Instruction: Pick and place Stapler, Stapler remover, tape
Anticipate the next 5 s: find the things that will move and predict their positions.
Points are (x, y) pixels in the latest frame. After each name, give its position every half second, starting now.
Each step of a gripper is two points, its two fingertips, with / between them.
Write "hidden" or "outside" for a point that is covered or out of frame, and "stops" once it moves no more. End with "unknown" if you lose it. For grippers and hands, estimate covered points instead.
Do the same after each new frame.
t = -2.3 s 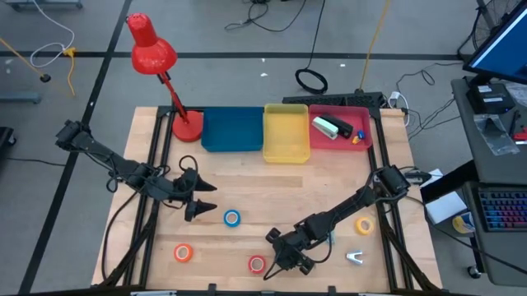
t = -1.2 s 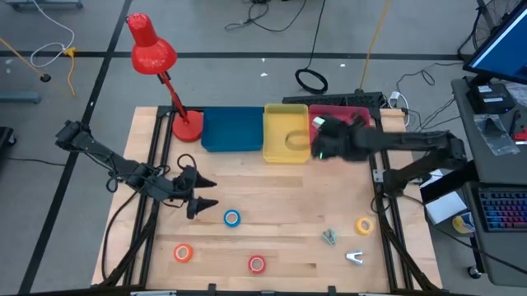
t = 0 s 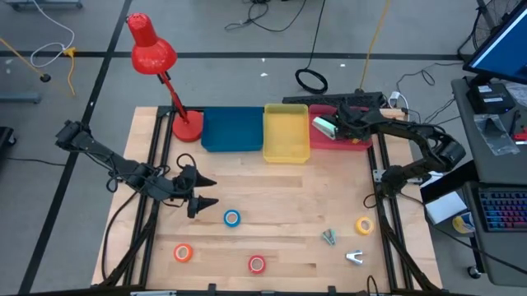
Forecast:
robot's right gripper: (358, 131)/(360, 130) (354, 129)/(362, 128) (338, 139)/(343, 138) (340, 180)/(343, 180) (359, 208)/(359, 208) (373, 225)/(374, 225) (370, 225)/(374, 223) (359, 233)/(369, 228) (355, 228)/(364, 225) (353, 234)/(355, 233) (335, 222)/(336, 222)

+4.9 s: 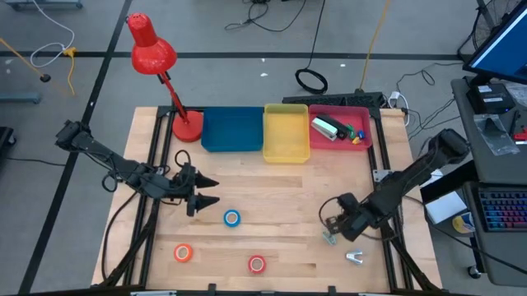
yellow tape roll: hidden (291, 192) (268, 190) (268, 194) (269, 196) (269, 196) (268, 194) (266, 192) (257, 188) (236, 141) (221, 124)
robot's left gripper: (220, 184)/(221, 199) (220, 175)/(221, 188) (226, 177)/(226, 187) (243, 184)/(245, 192) (265, 185)/(268, 195) (266, 182)/(271, 191) (266, 178)/(271, 188) (267, 182)/(269, 186) (261, 186)/(261, 187) (231, 136)/(233, 136) (216, 121)/(218, 122)
robot's right gripper: (342, 226)/(343, 225) (288, 194)/(289, 194) (266, 192)/(265, 192) (267, 197)/(266, 197) (267, 197)/(266, 197) (267, 198)/(267, 198) (267, 198)/(266, 197) (266, 197)/(265, 197) (265, 198)/(264, 196) (265, 195)/(264, 190) (263, 179)/(263, 174)

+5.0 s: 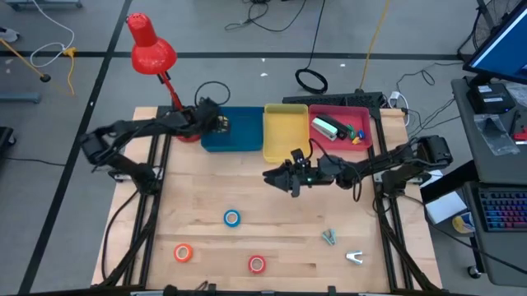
orange tape roll: (184, 252) (184, 252) (184, 252) (184, 252) (184, 252) (184, 252) (184, 252) hidden hidden hidden (213, 213)
robot's left gripper: (216, 121)/(218, 122) (216, 116)/(217, 117) (206, 120)/(208, 121) (205, 119)/(213, 122) (201, 129)/(211, 136) (183, 184)/(191, 194) (183, 231)/(191, 241) (182, 251)/(192, 259) (182, 257)/(191, 265) (189, 260)/(190, 261) (219, 218)/(220, 220)

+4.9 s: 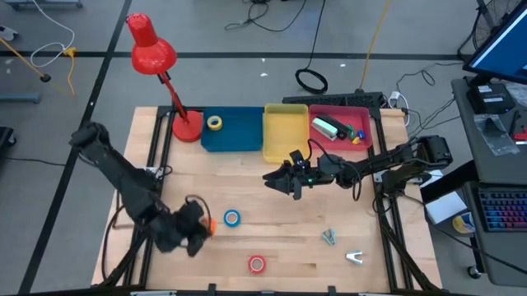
orange tape roll: (208, 226) (230, 163) (236, 124) hidden (232, 117) (231, 119) (231, 122) stops
robot's left gripper: (213, 233)/(214, 234) (237, 162)/(238, 163) (238, 123)/(239, 124) (236, 125)/(237, 125) (237, 116)/(239, 117) (233, 120)/(235, 121) (235, 125)/(237, 125) (233, 123)/(240, 126) (233, 124)/(241, 131) (224, 170)/(230, 181) (243, 220)/(245, 235)
robot's right gripper: (264, 183)/(262, 177) (264, 183)/(262, 177) (264, 182)/(262, 176) (263, 182)/(262, 176) (263, 180)/(262, 173) (263, 180)/(263, 170) (263, 173)/(263, 163) (263, 173)/(263, 163) (263, 173)/(263, 164) (263, 174)/(264, 167) (266, 193)/(264, 185)

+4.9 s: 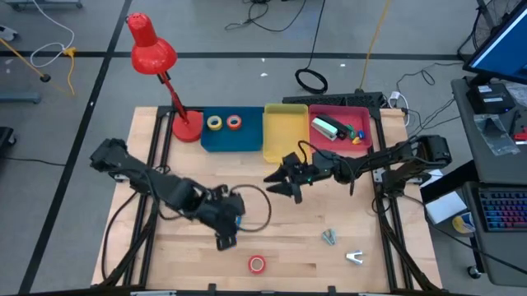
red tape roll: (257, 264) (257, 264) (257, 264) (257, 264) (257, 264) (257, 264) (255, 241) (251, 187) (248, 127) (248, 123) (249, 122)
robot's left gripper: (240, 213)/(242, 228) (250, 236)/(251, 250) (255, 249)/(255, 263) (259, 253)/(259, 268) (258, 247)/(258, 261) (255, 257)/(256, 269) (253, 257)/(253, 259) (252, 201)/(252, 203) (244, 119)/(245, 121) (241, 102)/(242, 104) (246, 120)/(247, 121)
robot's right gripper: (265, 188)/(264, 180) (273, 209)/(267, 200) (272, 212)/(267, 202) (285, 205)/(279, 193) (292, 215)/(288, 201) (293, 219)/(289, 205) (294, 218)/(289, 204) (297, 216)/(292, 201) (293, 201)/(289, 187) (288, 186)/(287, 172) (285, 184)/(286, 171)

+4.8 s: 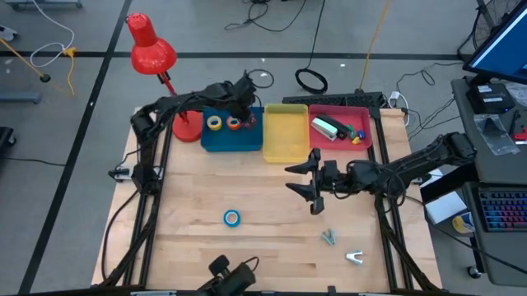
robot's left gripper: (245, 116)/(246, 117) (247, 120)/(248, 121) (245, 121)/(246, 122) (246, 121)/(247, 121) (244, 118)/(250, 122) (239, 113)/(247, 120) (222, 171)/(229, 183) (226, 200)/(232, 210) (225, 200)/(233, 209) (223, 210)/(231, 218) (229, 215)/(230, 217)
robot's right gripper: (285, 183)/(285, 169) (289, 184)/(291, 173) (295, 172)/(298, 162) (313, 166)/(314, 157) (318, 166)/(319, 157) (318, 168)/(318, 159) (318, 175)/(317, 165) stops

